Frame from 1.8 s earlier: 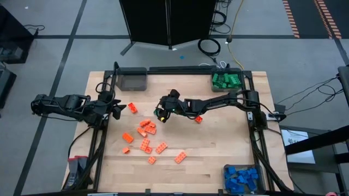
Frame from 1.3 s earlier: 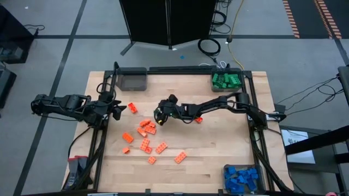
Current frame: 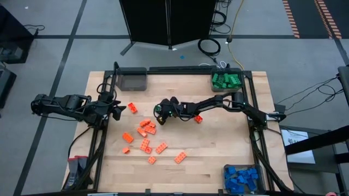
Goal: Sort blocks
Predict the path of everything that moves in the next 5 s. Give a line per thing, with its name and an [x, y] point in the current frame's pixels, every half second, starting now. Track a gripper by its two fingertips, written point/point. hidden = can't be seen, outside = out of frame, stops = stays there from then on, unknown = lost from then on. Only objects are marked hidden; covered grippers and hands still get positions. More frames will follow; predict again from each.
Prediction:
green block: [159, 109] [164, 99] [201, 83] [217, 77] [219, 77] [220, 78] hidden [220, 78] stops
square orange block: [198, 118] [198, 118] [198, 118] [198, 118] [198, 118] [198, 118] [198, 118] [198, 118] hidden hidden [168, 94]
robot's right gripper: [158, 112]/[160, 109] [164, 101]/[167, 98] [205, 77]/[208, 75] [226, 73]/[230, 72] [223, 77]/[228, 75] [215, 71]/[221, 69] [199, 102]/[203, 96] [194, 114]/[199, 108] [195, 119]/[200, 114] [195, 122]/[199, 118] [182, 111]/[184, 108]

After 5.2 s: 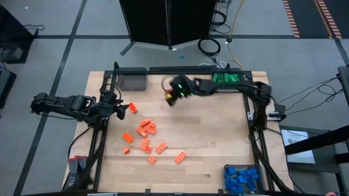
square orange block: [168, 94] [140, 81] [140, 77] [141, 73] [141, 77] [142, 80] stops
long orange block: [133, 108] [133, 108] [133, 108] [133, 108] [133, 108] [133, 108] [134, 108] [136, 109] [139, 110] [172, 108] [172, 108]
robot's left gripper: [123, 101]/[129, 105] [123, 101]/[129, 105] [123, 101]/[129, 105] [123, 101]/[129, 105] [123, 101]/[129, 105] [123, 102]/[129, 106] [127, 107]/[130, 108] [122, 103]/[122, 103] [130, 105]/[131, 105] [164, 104]/[164, 104] [149, 102]/[149, 102]
robot's right gripper: [167, 96]/[170, 94] [138, 82]/[140, 80] [137, 71]/[140, 69] [138, 75]/[141, 74] [137, 75]/[141, 73] [133, 78]/[136, 76] [151, 59]/[153, 55] [165, 61]/[166, 57] [166, 65]/[167, 62] [169, 70]/[170, 67] [179, 92]/[178, 89]

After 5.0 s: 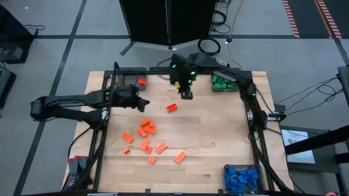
long orange block: [172, 108] [172, 108] [171, 106] [172, 103] [142, 79] [136, 74] [138, 73] [138, 76] [136, 78] stops
robot's left gripper: [149, 102]/[149, 102] [139, 102]/[139, 102] [136, 104]/[136, 104] [132, 103]/[132, 103] [126, 99]/[126, 99] [125, 100]/[125, 100] [124, 101]/[124, 101] stops
robot's right gripper: [179, 92]/[178, 89] [174, 111]/[171, 102] [172, 113]/[170, 104] [170, 105]/[170, 101] [141, 81]/[142, 79] [133, 71]/[135, 69] [137, 69]/[139, 68] [136, 69]/[140, 67] [132, 75]/[133, 71] [142, 119]/[140, 112] [139, 121]/[137, 115]

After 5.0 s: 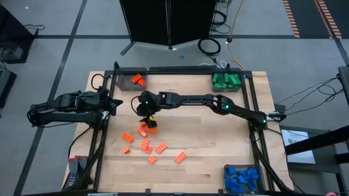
long orange block: [145, 122] [145, 122] [143, 119] [139, 103] [139, 84] [139, 70] [139, 72] [140, 75] [136, 77] stops
square orange block: hidden hidden [186, 140] [208, 150] stops
robot's right gripper: [139, 121]/[137, 115] [145, 124]/[143, 118] [146, 122]/[145, 118] [137, 101]/[138, 97] [137, 71]/[139, 69] [137, 73]/[139, 72] [138, 77]/[140, 75] [138, 76]/[142, 74] [133, 76]/[134, 73] [143, 119]/[142, 114] [147, 130]/[148, 121]

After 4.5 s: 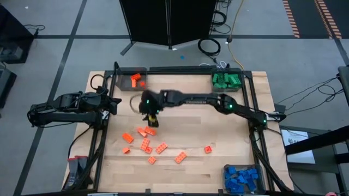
long orange block: [150, 131] [150, 131] [150, 131] [146, 120] [141, 106] [137, 85] [138, 67] [139, 72] [140, 73] [138, 76] [137, 77]
robot's right gripper: [143, 119]/[142, 114] [147, 130]/[148, 121] [148, 134]/[150, 125] [153, 133]/[154, 129] [146, 118]/[148, 115] [136, 88]/[138, 86] [137, 65]/[139, 64] [138, 75]/[140, 75] [139, 76]/[142, 76] [139, 75]/[143, 74] [131, 76]/[132, 73]

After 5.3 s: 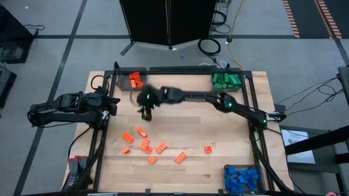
long orange block: [142, 132] hidden hidden hidden hidden [139, 75] [139, 66] [140, 68] [140, 71] stops
robot's right gripper: [137, 110]/[138, 105] [136, 124]/[138, 118] [137, 130]/[139, 125] [145, 133]/[146, 130] [138, 117]/[139, 115] [138, 77]/[139, 76] [136, 63]/[137, 63] [138, 70]/[139, 70] stops

